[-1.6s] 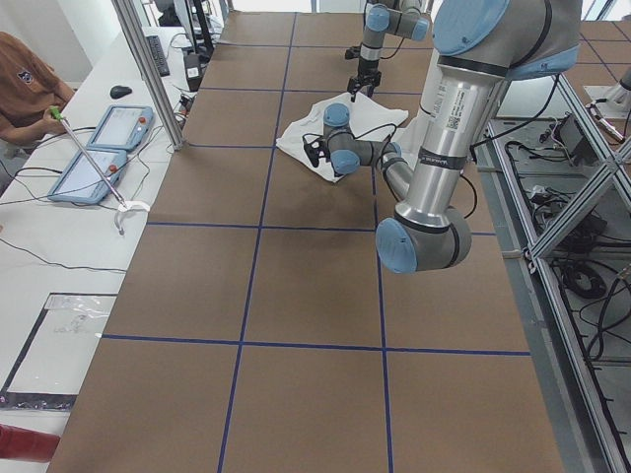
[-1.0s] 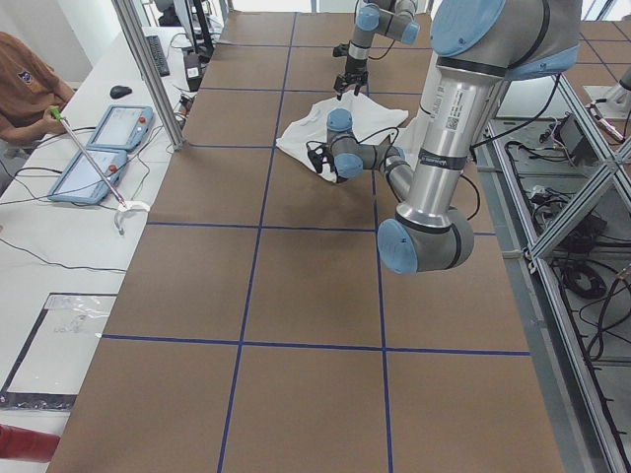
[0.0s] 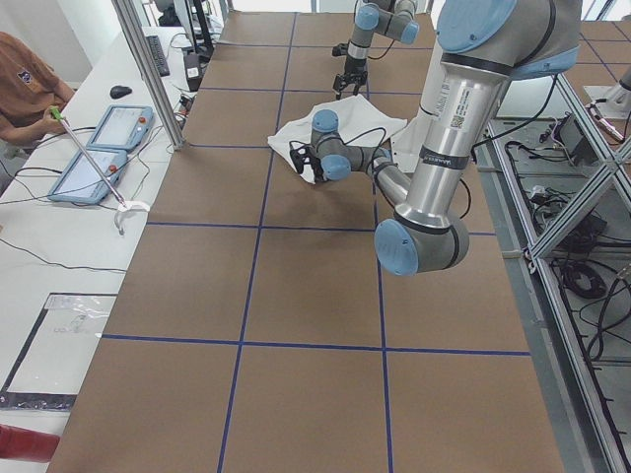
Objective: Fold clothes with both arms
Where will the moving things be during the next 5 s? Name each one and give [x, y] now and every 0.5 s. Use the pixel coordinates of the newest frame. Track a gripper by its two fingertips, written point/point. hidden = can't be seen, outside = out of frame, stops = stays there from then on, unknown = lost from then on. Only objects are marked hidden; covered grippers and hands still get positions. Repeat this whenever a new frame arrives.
white cloth garment: [333, 135] [318, 141] [304, 148] [297, 151] stops
robot's left gripper: [315, 180]/[315, 180] [254, 169]/[254, 169] [232, 163]/[231, 161] [243, 164]/[241, 154] [245, 167]/[243, 156] stops
robot's right gripper: [339, 100]/[354, 96] [337, 103]/[353, 99] [334, 105]/[349, 101] [334, 112]/[347, 105] [328, 120]/[336, 111] [313, 126]/[319, 117] [308, 133]/[313, 128] [311, 132]/[312, 131] [315, 125]/[315, 125] [313, 121]/[313, 121] [314, 118]/[320, 114]

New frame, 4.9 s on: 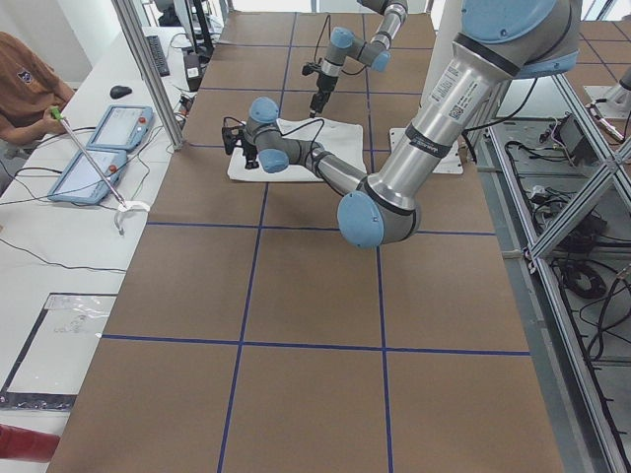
robot's left gripper: [248, 168]/[245, 156] [248, 168]/[246, 156] [249, 167]/[247, 155] [250, 167]/[248, 156] [250, 168]/[248, 156] [250, 168]/[248, 156] [250, 167]/[248, 155] [250, 168]/[248, 156] [251, 169]/[249, 157] [253, 167]/[250, 155] [303, 156]/[299, 145]
robot's right gripper: [312, 119]/[317, 115] [331, 118]/[342, 115] [347, 122]/[360, 119] [353, 125]/[365, 121] [354, 127]/[366, 123] [354, 129]/[365, 124] [353, 129]/[363, 125] [352, 129]/[361, 125] [355, 129]/[357, 128] [354, 125]/[355, 124] [355, 123]/[355, 123]

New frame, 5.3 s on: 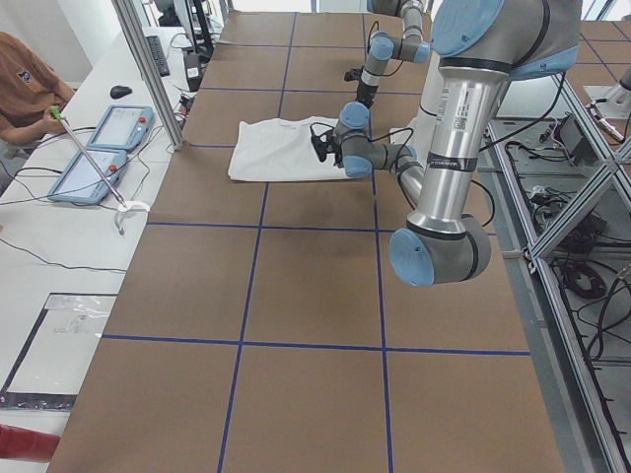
white cloth garment: [297, 150] [297, 150] [300, 150] [308, 149] [317, 149] [323, 146] [317, 146] [307, 147] [298, 148] [293, 148] [292, 148]
robot's left gripper: [336, 165]/[331, 153] [363, 175]/[356, 166] [366, 177]/[360, 170] [366, 169]/[366, 169] [383, 153]/[383, 153] [388, 148]/[388, 148] [368, 136]/[368, 136] [315, 136]/[315, 136] [277, 151]/[277, 150] [257, 166]/[257, 165] [234, 178]/[233, 166]
robot's right gripper: [355, 123]/[355, 123] [355, 123]/[355, 123] [355, 123]/[355, 123] [355, 122]/[355, 122] [370, 115]/[371, 115] [384, 112]/[384, 112] [356, 102]/[356, 102] [312, 103]/[312, 102] [283, 112]/[284, 112] [270, 117]/[275, 115] [256, 100]/[268, 92]

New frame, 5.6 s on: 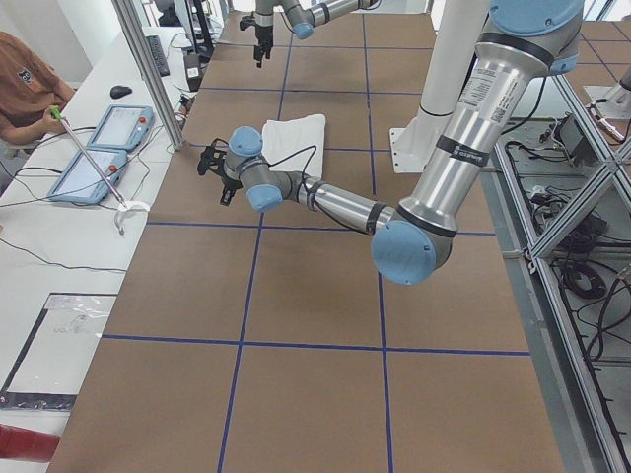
robot's left gripper: [225, 203]/[230, 190] [204, 247]/[216, 234] [193, 279]/[213, 257] [197, 291]/[218, 264] [216, 313]/[233, 283] [234, 307]/[250, 276] [240, 300]/[255, 270] [242, 299]/[257, 269] [244, 297]/[260, 268] [242, 294]/[258, 265] [241, 291]/[258, 262]
robot's right gripper: [260, 68]/[268, 60] [270, 38]/[274, 31] [286, 21]/[286, 13] [302, 14]/[302, 6] stops

